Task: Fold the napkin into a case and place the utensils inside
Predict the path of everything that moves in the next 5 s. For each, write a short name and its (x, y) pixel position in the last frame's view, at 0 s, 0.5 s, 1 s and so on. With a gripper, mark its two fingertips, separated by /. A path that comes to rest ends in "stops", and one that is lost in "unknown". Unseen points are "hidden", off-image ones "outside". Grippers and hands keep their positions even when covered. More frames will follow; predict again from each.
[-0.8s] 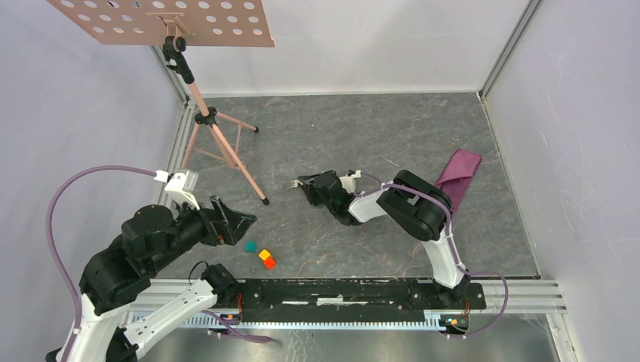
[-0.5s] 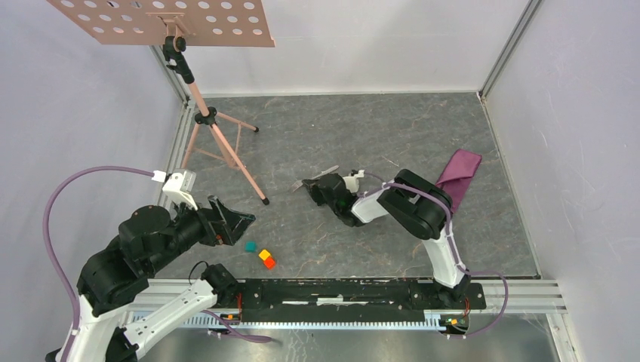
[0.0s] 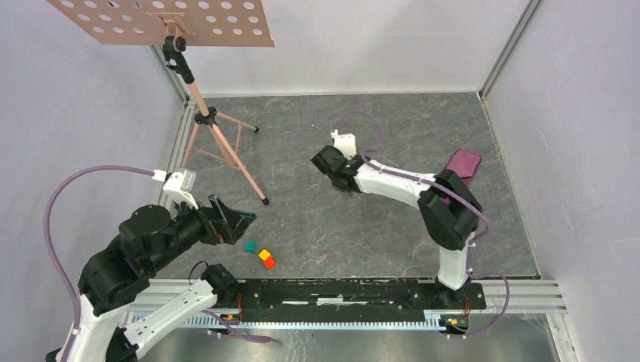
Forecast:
silver fork: hidden hidden hidden (375, 200) (354, 207) (346, 215) (349, 219) (353, 221) (352, 218) (349, 219) (385, 202)
robot's left gripper: (230, 211)/(254, 213) (236, 210)/(261, 212) (239, 210)/(264, 212) (242, 209)/(268, 211) (242, 209)/(268, 211) (246, 210)/(271, 212) stops
robot's right gripper: (350, 181)/(350, 181) (362, 209)/(366, 205) (353, 202)/(366, 194) (377, 202)/(384, 196) (359, 208)/(359, 208) (347, 222)/(354, 219) (339, 224)/(345, 219) (345, 229)/(354, 222) (350, 222)/(357, 217) (352, 222)/(354, 221) (372, 208)/(372, 208)

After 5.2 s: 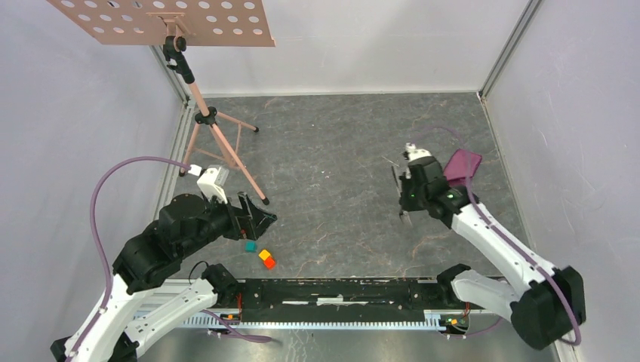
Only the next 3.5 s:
silver fork: (401, 195) (446, 210) (456, 206) (455, 194) (454, 187) (453, 185) stops
robot's left gripper: (251, 212)/(275, 215) (252, 211)/(276, 216) (251, 211)/(275, 217) (252, 211)/(277, 216) (252, 209)/(277, 214) (252, 210)/(278, 214) (251, 210)/(276, 215) (196, 152)/(226, 156)
robot's right gripper: (401, 201)/(401, 201) (447, 218)/(447, 218) (452, 214)/(452, 214) (452, 199)/(452, 199) (453, 190)/(453, 190) (456, 185)/(456, 185) (447, 181)/(462, 186) (481, 129)/(532, 116)

